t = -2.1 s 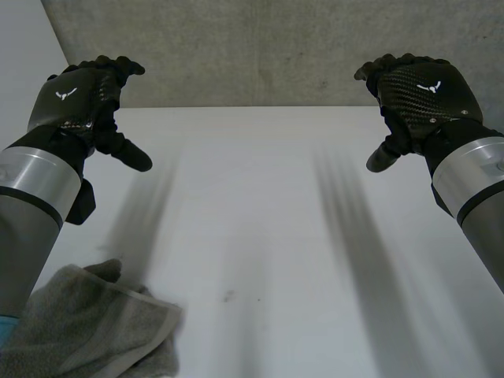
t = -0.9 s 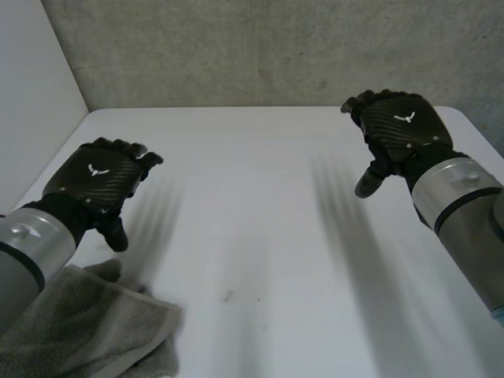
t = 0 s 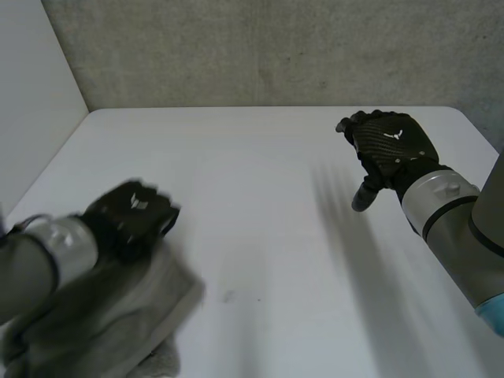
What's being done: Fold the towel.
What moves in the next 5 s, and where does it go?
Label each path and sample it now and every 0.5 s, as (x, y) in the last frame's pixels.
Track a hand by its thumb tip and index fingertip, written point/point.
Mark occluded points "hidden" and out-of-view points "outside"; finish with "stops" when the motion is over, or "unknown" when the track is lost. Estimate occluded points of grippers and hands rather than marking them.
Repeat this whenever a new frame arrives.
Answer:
gray towel: (106, 313) (168, 268) (189, 271) (189, 271) (187, 272) (213, 256) (279, 244) (311, 246) (322, 244) (324, 239) (288, 227)
left robot hand: (150, 250)/(168, 230) (237, 181)/(256, 138) (240, 176)/(261, 83) (118, 226)/(132, 160) (100, 274)/(115, 222) (126, 283)/(145, 227) (192, 288)/(221, 225) (226, 283)/(254, 231) (231, 266)/(250, 230) (225, 238)/(238, 215) (178, 166)/(189, 145)
right robot hand: (358, 207)/(338, 129) (410, 174)/(401, 97) (428, 166)/(421, 90) (269, 247)/(244, 168) (188, 280)/(172, 223) (248, 223)/(243, 194) (344, 189)/(336, 165) (382, 195)/(372, 173) (400, 193)/(390, 171) (414, 182)/(404, 159) (415, 137)/(403, 111)

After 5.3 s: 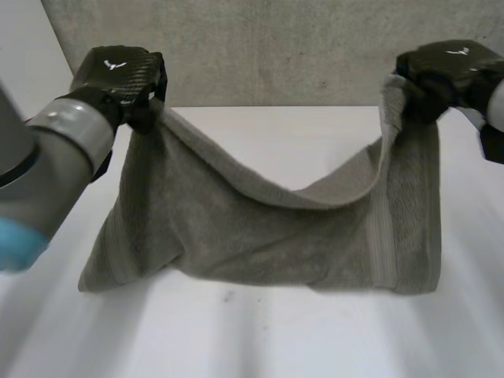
gray towel: (266, 219) (258, 42) (258, 191) (257, 190) (257, 189) (286, 205) (292, 231) (290, 234) (289, 235) (287, 238) (286, 240)
left robot hand: (150, 123)/(160, 102) (102, 0)/(116, 0) (164, 213)/(171, 195) (163, 221)/(171, 200) (163, 239)/(173, 215) (134, 249)/(150, 218) (150, 237)/(163, 211) (169, 261)/(185, 236) (174, 273)/(192, 248) (173, 270)/(190, 248) (168, 263)/(184, 245)
right robot hand: (416, 109)/(402, 83) (409, 17)/(398, 0) (370, 217)/(358, 199) (373, 220)/(360, 202) (398, 219)/(385, 199) (462, 204)/(447, 181) (447, 212)/(432, 188) (440, 214)/(424, 190) (438, 219)/(421, 194) (435, 229)/(417, 203) (434, 235)/(416, 208)

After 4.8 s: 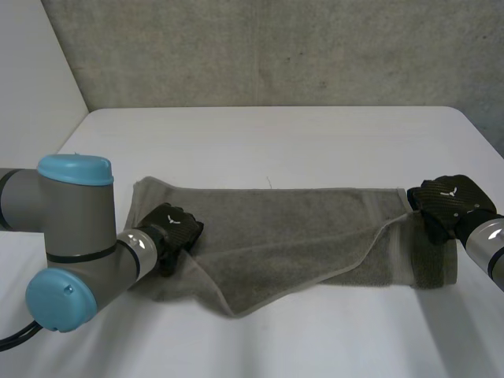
gray towel: (286, 240) (282, 231) (264, 187) (265, 233) (256, 62) (257, 140) (270, 207) (270, 214) stops
left robot hand: (172, 269)/(189, 247) (139, 236)/(155, 220) (14, 130)/(35, 108) (97, 163)/(107, 149) (76, 27)/(90, 25) (118, 142)/(128, 130) (105, 201)/(116, 184) (122, 193)/(131, 177) (138, 180)/(144, 142) (134, 191)/(139, 118) (135, 213)/(140, 138)
right robot hand: (433, 235)/(415, 209) (447, 218)/(431, 193) (502, 139)/(501, 117) (433, 155)/(417, 143) (438, 26)/(424, 24) (403, 149)/(390, 135) (443, 207)/(425, 188) (421, 190)/(408, 173) (406, 176)/(394, 144) (424, 206)/(407, 155) (434, 240)/(418, 208)

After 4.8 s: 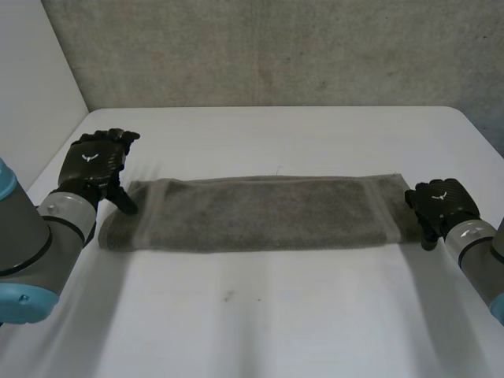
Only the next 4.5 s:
gray towel: (268, 213) (272, 213) (304, 226) (260, 224) (253, 226) (245, 228) (238, 230) stops
left robot hand: (134, 211)/(139, 136) (136, 216)/(141, 142) (135, 219)/(139, 145) (138, 224)/(143, 150) (143, 219)/(149, 142) (147, 213)/(154, 134) (152, 207)/(159, 125) (173, 216)/(177, 139) (203, 235)/(205, 166) (194, 220)/(196, 147)
right robot hand: (428, 246)/(410, 205) (442, 232)/(430, 213) (418, 175)/(407, 150) (206, 257)/(183, 230) (210, 257)/(184, 228) (213, 257)/(185, 226) (217, 257)/(187, 224) (244, 250)/(214, 197) (284, 230)/(265, 167) (283, 205)/(263, 137)

